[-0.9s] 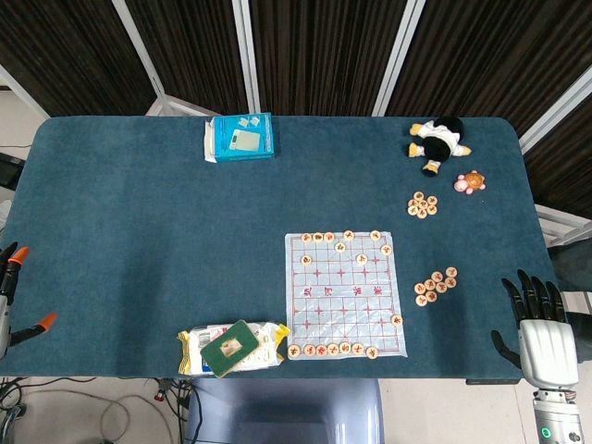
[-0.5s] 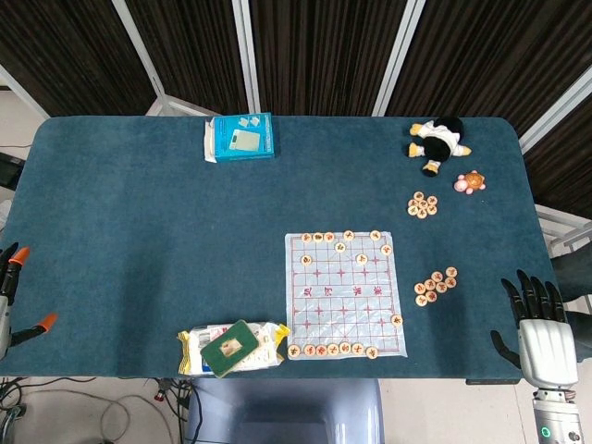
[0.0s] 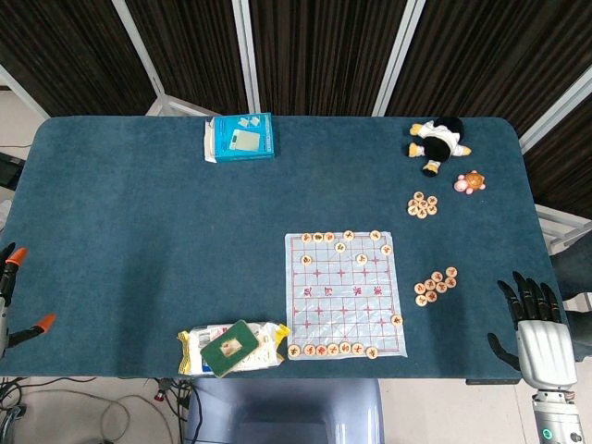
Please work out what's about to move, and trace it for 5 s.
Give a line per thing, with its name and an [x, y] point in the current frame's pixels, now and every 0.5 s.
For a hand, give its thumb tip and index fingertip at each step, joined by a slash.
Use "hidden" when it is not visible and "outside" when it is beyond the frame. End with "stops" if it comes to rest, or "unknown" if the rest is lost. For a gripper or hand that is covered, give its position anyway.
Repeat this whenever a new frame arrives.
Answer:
right robot hand: [490, 335]/[499, 281] [491, 335]/[500, 281] [465, 310]/[466, 255] [411, 283]/[409, 237] [374, 268]/[371, 233] [366, 271]/[364, 245] [361, 269]/[359, 248] [358, 267]/[358, 249] stops

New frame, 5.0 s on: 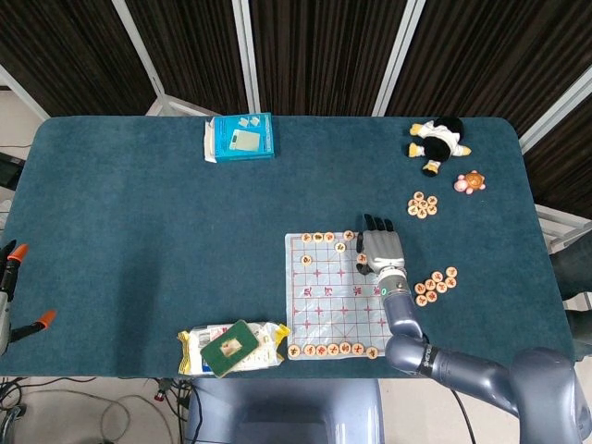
round wooden Chinese chess piece: [362, 259] [363, 258] [362, 259] [363, 256] [371, 256] stops
right robot hand: [359, 265]/[359, 252] [359, 264]/[360, 252] [358, 265]/[359, 253] [359, 262]/[360, 251] [367, 263]/[368, 251] [370, 265]/[371, 252] [371, 265]/[372, 253] [371, 264]/[372, 252] [368, 264]/[367, 248] [391, 268]/[388, 232] [454, 279]/[455, 226]

